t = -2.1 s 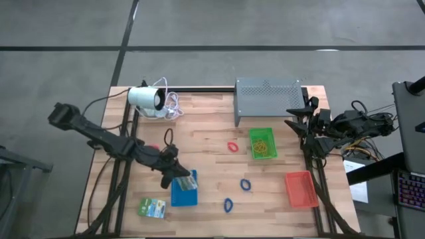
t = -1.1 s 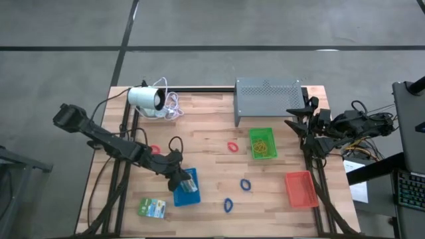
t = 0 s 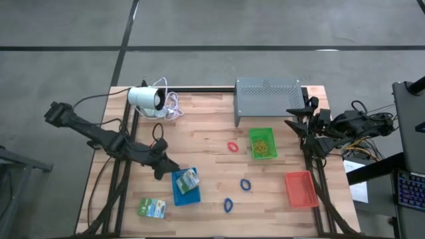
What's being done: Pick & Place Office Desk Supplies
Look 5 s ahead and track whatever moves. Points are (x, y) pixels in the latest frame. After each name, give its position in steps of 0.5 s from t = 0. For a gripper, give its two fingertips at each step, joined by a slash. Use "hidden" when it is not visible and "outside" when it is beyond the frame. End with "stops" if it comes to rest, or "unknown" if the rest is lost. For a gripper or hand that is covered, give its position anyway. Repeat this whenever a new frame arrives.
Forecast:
robot's left gripper: (179, 166)/(180, 170) (173, 178)/(174, 180) (160, 197)/(160, 202) (163, 210)/(159, 216) (167, 204)/(164, 210) (168, 201)/(165, 206) (168, 201)/(165, 206) (166, 203)/(163, 208) (165, 205)/(162, 210) (162, 207)/(159, 212) (156, 208)/(153, 213)

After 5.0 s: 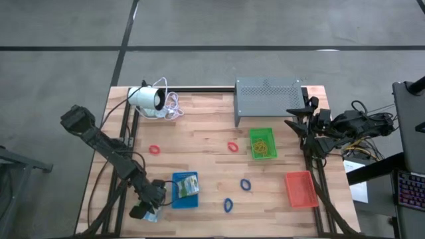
robot's left gripper: (157, 209)/(153, 214) (155, 204)/(152, 209) (162, 198)/(159, 204) (160, 197)/(157, 205) (160, 202)/(156, 209) (160, 202)/(157, 208) (160, 202)/(158, 204) (160, 203)/(160, 203) (163, 204)/(163, 205) (164, 197)/(164, 197) (165, 194)/(165, 194)

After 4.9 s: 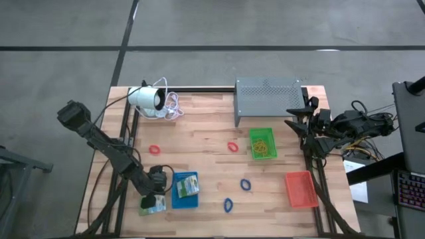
robot's left gripper: (165, 194)/(165, 194) (165, 194)/(164, 197) (165, 193)/(162, 202) (164, 195)/(160, 203) (165, 196)/(160, 204) (165, 196)/(159, 204) (166, 200)/(161, 208) (165, 202)/(163, 206) (164, 203)/(164, 204) stops

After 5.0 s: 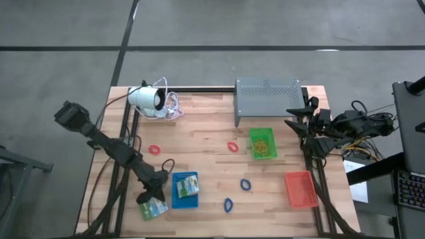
green and blue packet: (153, 208) (156, 200) (161, 194) (165, 192) (172, 193) (178, 196) (182, 197) stops
robot's left gripper: (164, 202)/(164, 202) (165, 196)/(165, 196) (165, 191)/(165, 191) (168, 188)/(168, 188) (175, 192)/(175, 192) (181, 198)/(181, 198) (184, 199)/(184, 199) (188, 201)/(188, 201) (190, 199)/(186, 203) (188, 194)/(182, 201) (194, 175)/(191, 184)

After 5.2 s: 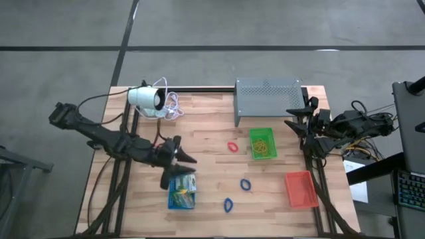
robot's left gripper: (197, 162)/(195, 170) (196, 148)/(198, 154) (195, 127)/(198, 132) (190, 127)/(190, 133) (179, 105)/(181, 110) (164, 138)/(169, 140) (159, 143)/(165, 143) (154, 147)/(160, 148) stops

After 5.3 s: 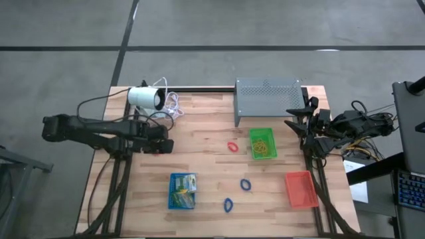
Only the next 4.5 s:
red elastic band: (154, 150) (155, 150) (156, 151) (156, 152) (157, 152) (159, 153) hidden (196, 127) (203, 119) (208, 119)
robot's left gripper: (158, 152)/(165, 153) (157, 149)/(163, 150) (157, 151)/(163, 151) (159, 152)/(165, 152) (161, 153)/(163, 153) (165, 152)/(165, 152) (177, 143)/(178, 143) (197, 129)/(197, 130) (201, 120)/(201, 121) (210, 124)/(210, 124)

